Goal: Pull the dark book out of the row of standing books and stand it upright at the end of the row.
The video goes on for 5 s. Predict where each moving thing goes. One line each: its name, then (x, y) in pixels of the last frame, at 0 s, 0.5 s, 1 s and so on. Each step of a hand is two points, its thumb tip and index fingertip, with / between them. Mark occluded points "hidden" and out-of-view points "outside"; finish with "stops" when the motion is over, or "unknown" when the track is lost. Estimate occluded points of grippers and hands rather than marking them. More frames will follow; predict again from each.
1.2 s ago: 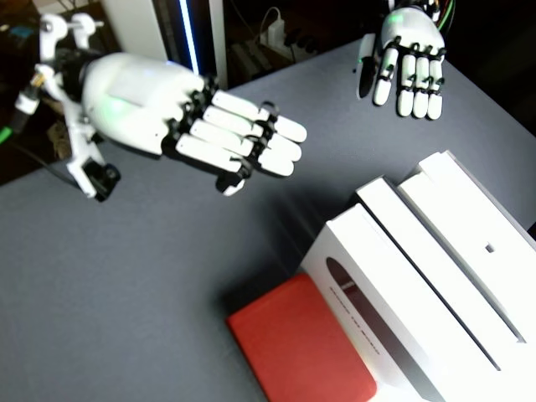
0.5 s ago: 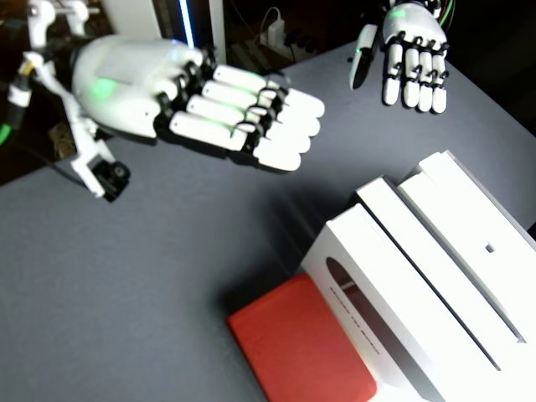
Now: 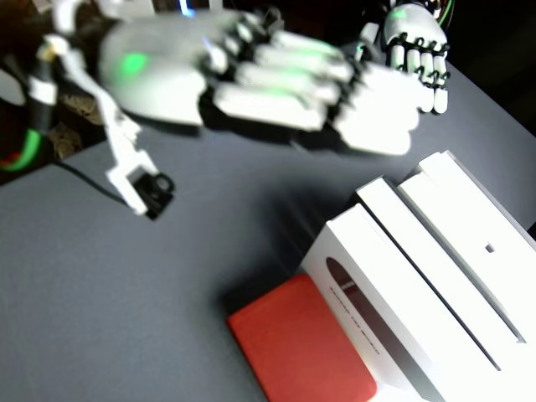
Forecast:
dark hardcover book: (404, 280) (404, 280) (404, 280) (398, 253) (376, 220) (354, 189) (338, 175) (318, 169) (315, 171) (312, 172) (311, 173)
left robot hand: (314, 84)/(421, 92) (345, 147)/(448, 183) (339, 159)/(435, 203) (318, 121)/(405, 143) (301, 98)/(374, 107) (287, 83)/(343, 83) (275, 77)/(314, 83) (257, 69)/(287, 81) (221, 60)/(284, 68) (185, 51)/(281, 54) (163, 46)/(280, 46)
right robot hand: (356, 86)/(396, 104) (358, 86)/(399, 106) (358, 85)/(398, 105) (362, 88)/(401, 106) (363, 88)/(403, 106) (364, 88)/(404, 106) (363, 87)/(405, 106) (365, 85)/(408, 101) (374, 72)/(432, 77) (384, 59)/(455, 52) (390, 51)/(469, 37)

